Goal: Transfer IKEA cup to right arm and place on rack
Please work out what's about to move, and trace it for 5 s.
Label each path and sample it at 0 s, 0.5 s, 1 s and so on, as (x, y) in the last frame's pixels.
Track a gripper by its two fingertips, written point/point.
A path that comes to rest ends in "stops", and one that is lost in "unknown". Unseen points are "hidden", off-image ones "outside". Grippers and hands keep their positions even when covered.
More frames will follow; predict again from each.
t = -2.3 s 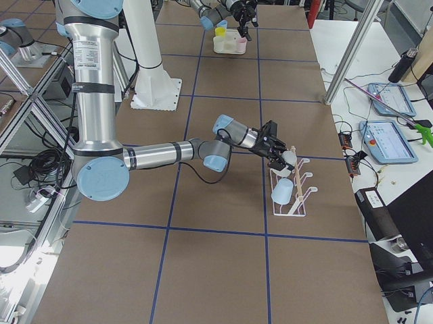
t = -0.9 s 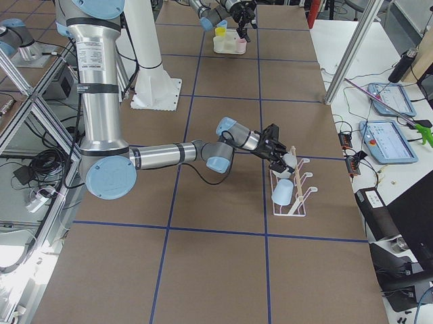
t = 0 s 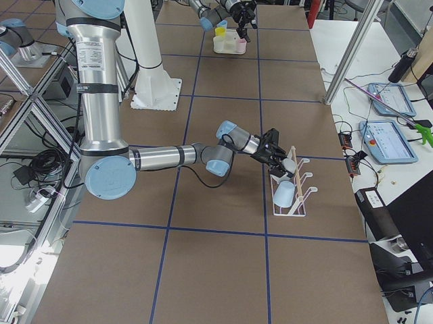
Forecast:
grey cup: (284, 170) (280, 176) stops
robot's left gripper: (250, 41)/(256, 28) (250, 41)/(256, 29) (250, 40)/(256, 28) (252, 30)/(257, 19) (256, 17)/(259, 11) (255, 12)/(255, 12) (252, 14)/(250, 19) (246, 24)/(245, 30) (243, 34)/(241, 39) (242, 36)/(241, 40) (242, 37)/(241, 41)
robot's right gripper: (293, 165)/(293, 176) (291, 165)/(290, 179) (290, 158)/(291, 174) (288, 139)/(290, 157) (280, 113)/(282, 132) (279, 88)/(277, 108) (277, 72)/(271, 92) (274, 70)/(268, 90) stops

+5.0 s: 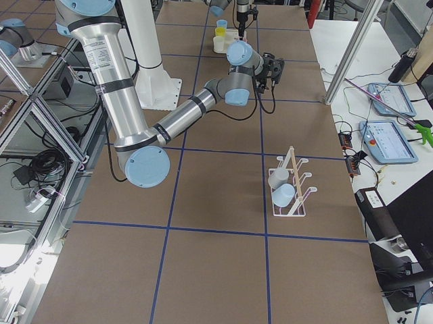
pink cup: (241, 45) (241, 45) (245, 40) (250, 34) (259, 35) (271, 39) (272, 39) (270, 38) (268, 37) (265, 36) (263, 38)
robot's left gripper: (242, 37)/(241, 41) (242, 39)/(241, 40) (241, 38)/(241, 39) (247, 28)/(247, 28) (260, 29)/(261, 29) (266, 37)/(267, 37) (266, 41)/(267, 41) (266, 36)/(266, 36) (262, 38)/(262, 37) (258, 38)/(258, 37) (255, 42)/(255, 42)
robot's right gripper: (273, 68)/(267, 88) (273, 68)/(267, 88) (273, 67)/(267, 87) (273, 66)/(267, 87) (275, 67)/(269, 87) (276, 67)/(270, 87) (272, 60)/(266, 79) (267, 48)/(260, 67) (265, 35)/(259, 54) stops

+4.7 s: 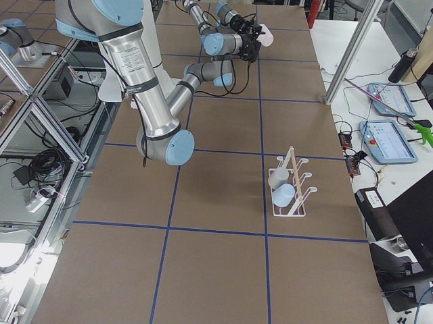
pink cup: (265, 36) (263, 39) (261, 41) (259, 42) (258, 43) (257, 44) (258, 44) (264, 45) (271, 47) (286, 70) (291, 110)
robot's left gripper: (257, 39)/(257, 39) (254, 42)/(255, 42) (252, 45)/(252, 45) (251, 46)/(251, 45) (249, 46)/(249, 46) (248, 46)/(248, 46) (246, 48)/(250, 43) (241, 52)/(252, 36) (240, 48)/(250, 32) (238, 45)/(245, 30) (236, 44)/(242, 32)
robot's right gripper: (264, 34)/(258, 52) (263, 34)/(257, 53) (263, 34)/(256, 53) (262, 35)/(256, 53) (262, 35)/(256, 53) (262, 35)/(256, 53) (263, 37)/(258, 50) (264, 37)/(259, 51) (277, 39)/(272, 53) (292, 66)/(287, 80) (299, 107)/(297, 120)

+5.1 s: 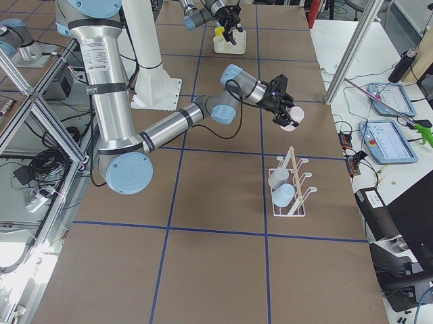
pink cup: (292, 118) (288, 131) (284, 144) (282, 151) (281, 154) (279, 156) (278, 159) (276, 162) stops
robot's left gripper: (236, 44)/(241, 32) (235, 43)/(240, 32) (235, 44)/(240, 33) (235, 44)/(240, 33) (235, 44)/(240, 33) (235, 44)/(240, 33) (236, 43)/(241, 33) (240, 34)/(244, 29) (240, 20)/(240, 21) (233, 15)/(230, 20) (232, 13)/(228, 19)
robot's right gripper: (300, 114)/(298, 127) (296, 134)/(295, 144) (291, 142)/(290, 153) (290, 147)/(288, 157) (287, 150)/(286, 160) (286, 149)/(285, 160) (285, 139)/(284, 153) (277, 120)/(277, 134) (262, 102)/(263, 118) (255, 91)/(254, 108) (252, 88)/(250, 105)

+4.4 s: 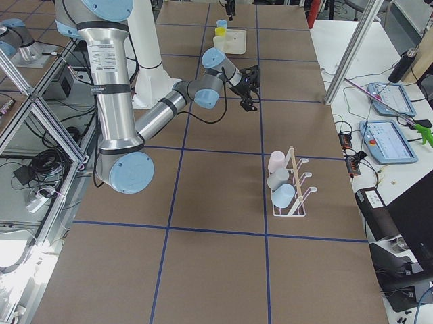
light blue cup: (222, 26) (222, 26) (222, 26) (222, 26) (222, 26) (222, 26) (222, 26) (222, 26) (224, 26) (239, 27) (254, 28)
robot's left gripper: (234, 15)/(231, 20) (232, 13)/(228, 19) (230, 13)/(225, 19) (228, 15)/(225, 21) (228, 16)/(224, 21) (227, 17)/(224, 22) (227, 19)/(224, 23) (225, 21)/(223, 24) (225, 21)/(225, 21) (238, 10)/(238, 10) (260, 8)/(260, 8)
robot's right gripper: (256, 93)/(256, 110) (252, 88)/(251, 105) stops

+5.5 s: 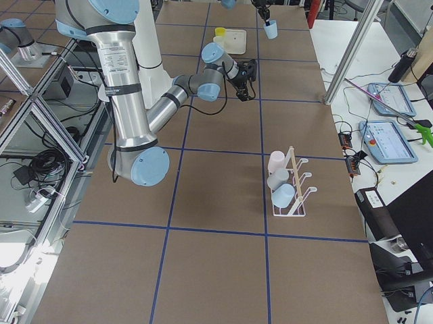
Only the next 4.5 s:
light blue cup: (271, 29) (271, 34) (271, 39) (269, 41) (264, 41) (261, 43) (259, 45) (258, 47) stops
robot's left gripper: (268, 24)/(268, 24) (266, 43)/(267, 43) (265, 46)/(265, 45) (262, 43)/(262, 43) (255, 45)/(256, 45) (253, 47)/(253, 46) (251, 48)/(251, 48) (249, 49)/(249, 49) stops
robot's right gripper: (252, 82)/(251, 99) (260, 61)/(256, 79) (263, 50)/(258, 68) (264, 44)/(257, 62) (262, 39)/(257, 57) (260, 40)/(256, 58) (261, 39)/(256, 57) stops

